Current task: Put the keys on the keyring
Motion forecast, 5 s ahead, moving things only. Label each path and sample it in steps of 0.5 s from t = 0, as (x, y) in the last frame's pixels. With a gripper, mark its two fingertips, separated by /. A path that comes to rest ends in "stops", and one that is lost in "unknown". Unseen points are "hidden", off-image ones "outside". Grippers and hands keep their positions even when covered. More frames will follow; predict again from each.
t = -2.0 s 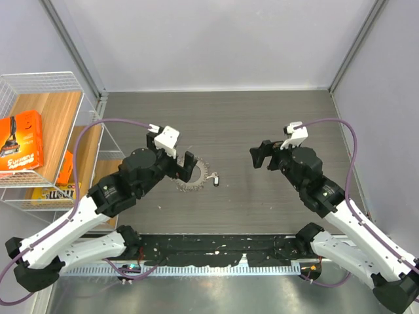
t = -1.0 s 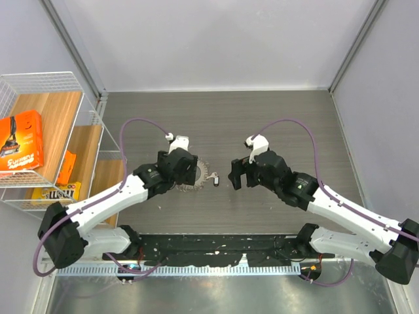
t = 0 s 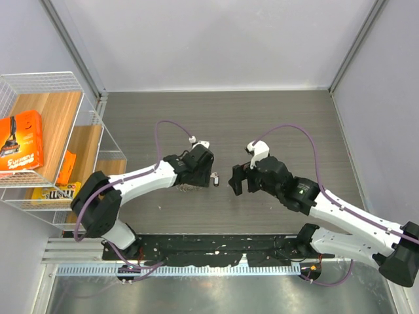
metal disc with keyrings: (192, 173) (192, 173) (192, 173) (192, 175) (192, 177) (196, 187) (202, 206) (207, 210) (213, 213) (217, 216) (215, 217)
robot's left gripper: (196, 181)/(207, 182) (201, 180)/(209, 181) (201, 180)/(209, 182) (202, 183)/(205, 183) (200, 185)/(200, 185) (197, 182)/(197, 182) (203, 192)/(203, 192) (210, 194)/(210, 194) (216, 196)/(216, 196) (217, 201)/(217, 201) (218, 202)/(218, 202)
robot's right gripper: (230, 182)/(250, 173) (230, 184)/(250, 175) (229, 185)/(248, 176) (227, 186)/(246, 177) (227, 187)/(246, 177) (225, 188)/(242, 174) (222, 201)/(229, 183) (216, 207)/(220, 192) (216, 207)/(218, 193) (219, 206)/(220, 193) (216, 209)/(216, 198)

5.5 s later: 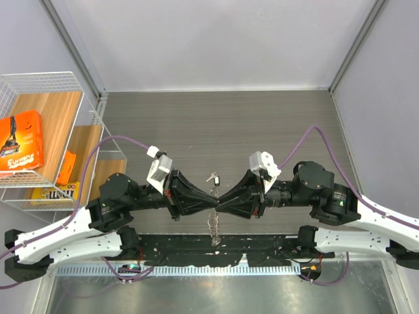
metal disc with keyrings: (214, 218) (214, 224) (189, 242) (184, 244) (183, 243) (183, 243) (183, 243) (183, 242) (184, 241) stops
robot's left gripper: (217, 202)/(217, 202) (217, 199)/(216, 203) (216, 191)/(214, 202) (199, 185)/(202, 195) (185, 202)/(195, 205) (177, 217)/(187, 219) (179, 218)/(185, 220) (182, 219)/(187, 220) (185, 220)/(188, 221) (185, 219)/(192, 222) (190, 218)/(196, 221)
robot's right gripper: (216, 207)/(216, 201) (217, 208)/(217, 201) (222, 203)/(222, 202) (217, 206)/(217, 203) (211, 218)/(219, 203) (216, 222)/(226, 208) (215, 223)/(225, 208) stops

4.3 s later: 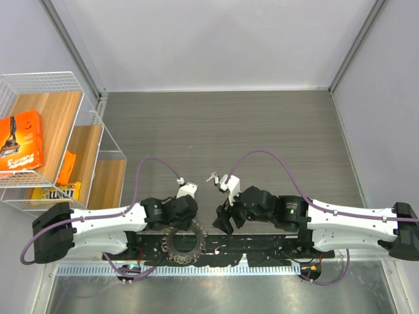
metal disc with keyrings: (184, 241) (186, 241) (187, 241) (190, 239) (209, 222) (210, 222) (211, 224) (211, 226) (207, 223) (210, 221) (210, 225)
robot's left gripper: (184, 219)/(190, 222) (187, 218)/(194, 221) (193, 220)/(196, 222) (198, 218)/(198, 218) (205, 217)/(205, 217) (207, 217)/(207, 217) (208, 218)/(208, 218) (208, 218)/(208, 218) (207, 217)/(207, 217) (206, 215)/(206, 215) (192, 200)/(196, 220)
robot's right gripper: (214, 224)/(224, 209) (214, 225)/(223, 210) (213, 225)/(223, 210) (214, 225)/(223, 210) (215, 226)/(220, 211) (213, 225)/(217, 213) (209, 223)/(212, 212) (209, 224)/(211, 214) (210, 223)/(211, 216) (210, 220)/(210, 219) (211, 213)/(211, 212)

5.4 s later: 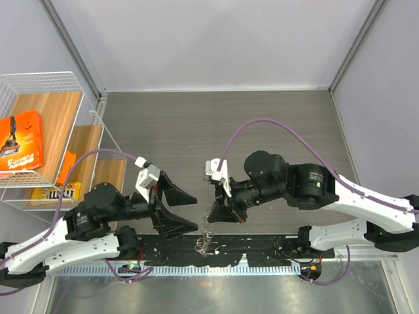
robot's left gripper: (198, 202)/(199, 226) (206, 211)/(205, 230) (210, 219)/(209, 226) (209, 215)/(207, 233) (209, 218)/(208, 230) (209, 221)/(209, 226) (211, 221)/(210, 226) (212, 221)/(211, 226) (212, 214)/(211, 228) (214, 220)/(213, 222) (213, 219)/(213, 223)

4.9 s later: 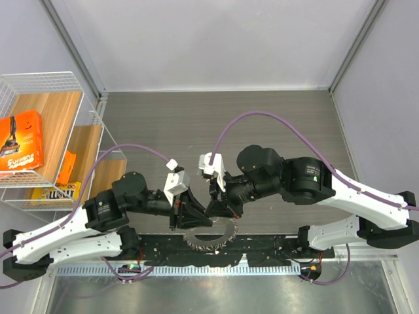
metal disc with keyrings: (210, 229) (208, 231) (206, 233) (207, 228) (208, 224) (208, 222) (206, 219) (206, 220) (207, 222) stops
robot's left gripper: (214, 219)/(213, 223) (211, 219)/(211, 222) (207, 219)/(207, 222) (205, 218)/(205, 221) (206, 210)/(206, 212) (203, 208)/(203, 211) (200, 208)/(200, 210) (201, 207)/(201, 209) (204, 208)/(204, 211) stops
robot's right gripper: (206, 214)/(206, 213) (206, 215)/(207, 204) (212, 208)/(215, 192) (209, 213)/(211, 200) (203, 216)/(204, 202) (199, 211)/(199, 203) (199, 208)/(199, 203) (199, 205)/(199, 204) (201, 208)/(202, 194) (194, 210)/(195, 195) (193, 210)/(195, 198)

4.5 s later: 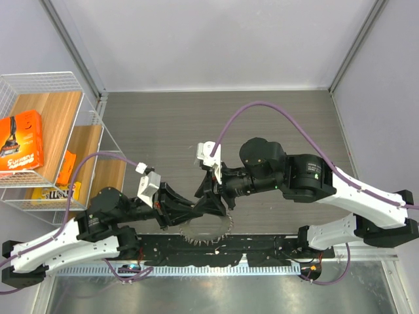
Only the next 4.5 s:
metal disc with keyrings: (206, 224) (206, 224) (205, 225) (203, 226) (206, 229) (209, 232) (208, 233) (204, 226) (205, 227) (211, 231)
robot's left gripper: (203, 209)/(203, 211) (202, 210)/(202, 212) (202, 210)/(202, 212) (199, 211)/(199, 213) (192, 205)/(190, 223) (194, 213)/(191, 229) (200, 219)/(198, 228) (203, 221)/(202, 227) (203, 226)/(203, 226) (203, 223)/(203, 223)
robot's right gripper: (194, 210)/(195, 196) (193, 210)/(194, 198) (191, 210)/(191, 206) (189, 209)/(189, 208) (193, 212)/(193, 212) (199, 218)/(199, 217) (200, 220)/(200, 219) stops

